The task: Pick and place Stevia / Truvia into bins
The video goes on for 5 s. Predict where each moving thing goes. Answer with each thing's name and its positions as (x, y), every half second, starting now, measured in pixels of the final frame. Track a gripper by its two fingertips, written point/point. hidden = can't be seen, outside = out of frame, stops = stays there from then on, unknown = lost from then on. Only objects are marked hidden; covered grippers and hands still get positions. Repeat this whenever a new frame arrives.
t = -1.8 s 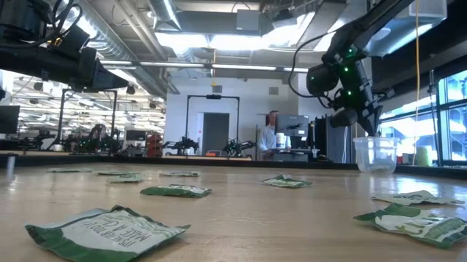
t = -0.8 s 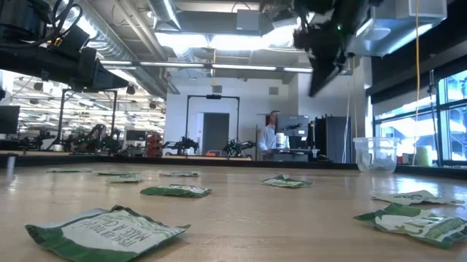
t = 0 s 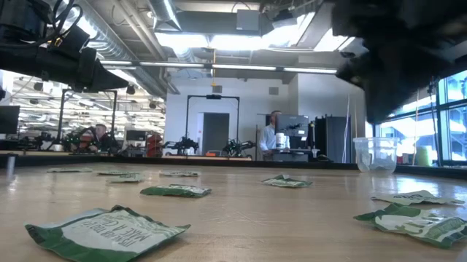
green and white sweetener packet: (417, 198) (417, 198) (412, 192) (404, 151) (357, 93) (371, 120) (377, 146) (377, 156) (377, 160) stops
robot's left gripper: (127, 86)/(128, 85) (127, 86)/(128, 85) (127, 86)/(128, 85) (127, 86)/(128, 85) (127, 86)/(128, 85) (127, 86)/(128, 85) (127, 86)/(128, 85) (127, 86)/(128, 85) (128, 86)/(128, 85) (132, 84)/(131, 80) (124, 108)/(123, 106)
robot's right gripper: (389, 122)/(378, 124) (438, 183)/(418, 180) (437, 206)/(431, 205) (384, 133)/(384, 133) (363, 91)/(364, 91) (371, 118)/(371, 118) (375, 140)/(376, 140) (371, 131)/(377, 128) (342, 83)/(347, 83) (328, 56)/(329, 60) (331, 57)/(332, 62)

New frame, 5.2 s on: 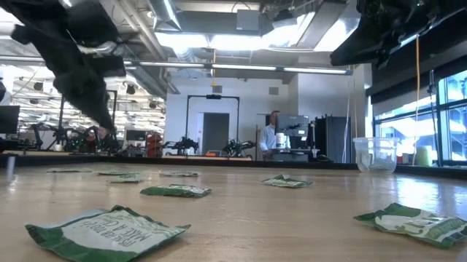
green and white sweetener packet: (70, 171) (70, 171) (65, 167) (109, 138) (177, 63) (225, 7) (240, 5) (246, 4) (250, 4) (257, 6) (277, 26)
robot's left gripper: (114, 133)/(113, 133) (97, 162)/(95, 162) (78, 174)/(76, 174) (89, 164)/(89, 164) (212, 36)/(212, 36) outside outside outside outside outside outside
robot's right gripper: (331, 59)/(332, 64) (332, 59)/(332, 64) (333, 62)/(334, 67) (334, 64)/(335, 68) (321, 48)/(318, 52) (277, 10)/(273, 16) outside/(252, 4) outside outside outside (264, 18)/(264, 18)

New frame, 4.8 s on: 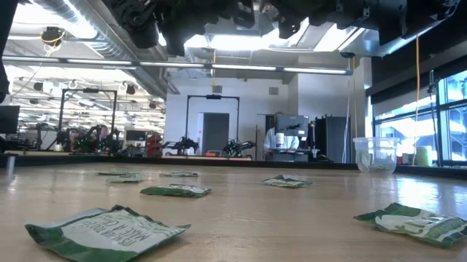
green and white sweetener packet: (260, 7) (301, 54) (342, 102) (374, 141) (372, 149) (375, 158) stops
green and white sweetener packet: (180, 174) (180, 174) (180, 174) (180, 174) (180, 174) (180, 174) (181, 172) (208, 148) (236, 109) (252, 69) (252, 60)
robot's left gripper: outside (240, 84)/(236, 81) (217, 110)/(215, 108) (209, 116)/(207, 114) (194, 125)/(191, 123) (171, 166)/(167, 166) (167, 176)/(166, 176) (170, 172)/(170, 172) (240, 102)/(240, 102) (243, 73)/(243, 73) (245, 67)/(245, 68)
robot's right gripper: outside (313, 65)/(313, 65) (364, 104)/(364, 104) (371, 135)/(371, 135) (364, 128)/(371, 125) (331, 98)/(339, 97) (316, 86)/(323, 86) (299, 84)/(302, 89) (292, 70)/(290, 77) (268, 60)/(270, 64) (253, 49)/(258, 54)

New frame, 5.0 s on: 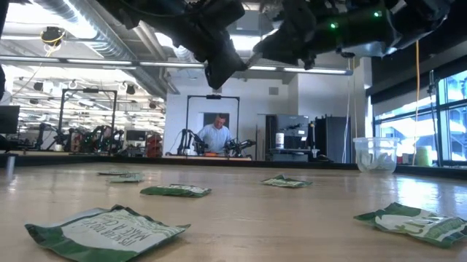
green and white sweetener packet: (252, 60) (250, 58) (255, 58) (314, 79) (361, 113) (370, 136) (372, 150) (375, 157) stops
green and white sweetener packet: (118, 173) (118, 173) (118, 173) (118, 173) (118, 173) (118, 173) (118, 173) (118, 173) (118, 173) (124, 167) (158, 123)
robot's left gripper: (245, 67)/(245, 68) (243, 66)/(243, 66) (241, 63)/(244, 68) (218, 89)/(219, 88) (190, 111)/(190, 110) (176, 117)/(176, 116) (158, 125)/(157, 124) (131, 152)/(130, 152) (135, 174)/(134, 175) (133, 177)/(133, 177) (186, 121)/(186, 121)
robot's right gripper: (253, 49)/(258, 54) (252, 55)/(255, 57) (254, 56)/(255, 56) (320, 75)/(320, 75) (364, 108)/(364, 108) (369, 133)/(369, 133) (367, 138)/(371, 136) (352, 119)/(357, 117) (347, 111)/(353, 110) (342, 106)/(347, 105) (302, 53)/(301, 57)

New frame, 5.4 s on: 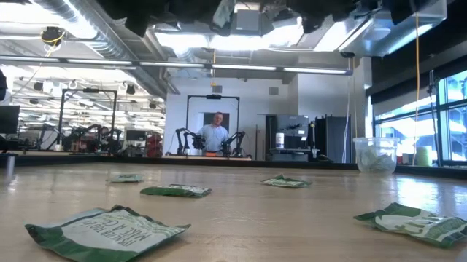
green and white sweetener packet: (223, 13) (233, 5) (235, 4) (234, 3) (235, 3) (236, 3) (253, 15) (293, 46) (333, 80) (367, 124) (372, 146)
robot's left gripper: outside outside outside outside outside outside outside outside (218, 60)/(216, 56) (206, 73)/(204, 69) (206, 74)/(204, 70)
robot's right gripper: outside/(288, 2) outside/(257, 10) outside/(249, 12) outside/(229, 6) outside outside outside (252, 23)/(252, 23) (339, 84)/(339, 84) (369, 124)/(369, 124) (372, 141)/(373, 141)

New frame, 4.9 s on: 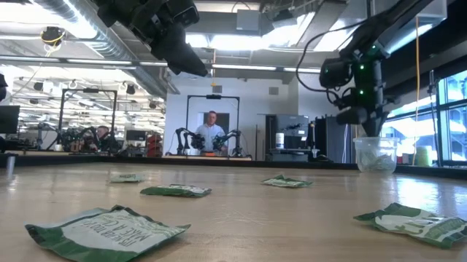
green and white sweetener packet: (372, 145) (372, 151) stops
green and white sweetener packet: (125, 178) (125, 178) (125, 178) (125, 178) (127, 178) (137, 172) (156, 138) (224, 50) (250, 12) (248, 10) (251, 15)
robot's left gripper: (206, 74)/(204, 70) (205, 74)/(204, 70) (184, 84)/(179, 80) (134, 150)/(126, 147) (132, 177)/(122, 178) (129, 193)/(123, 194) (164, 137)/(163, 137) (247, 23)/(246, 22) outside outside outside
robot's right gripper: (373, 140)/(373, 140) (370, 139)/(375, 136) (331, 97)/(337, 98) (290, 65)/(293, 69) (289, 63)/(292, 67) (290, 67)/(293, 71) (291, 59)/(290, 63) (298, 23)/(291, 27) (274, 4)/(269, 5) (253, 7)/(248, 7) (250, 9)/(250, 9)

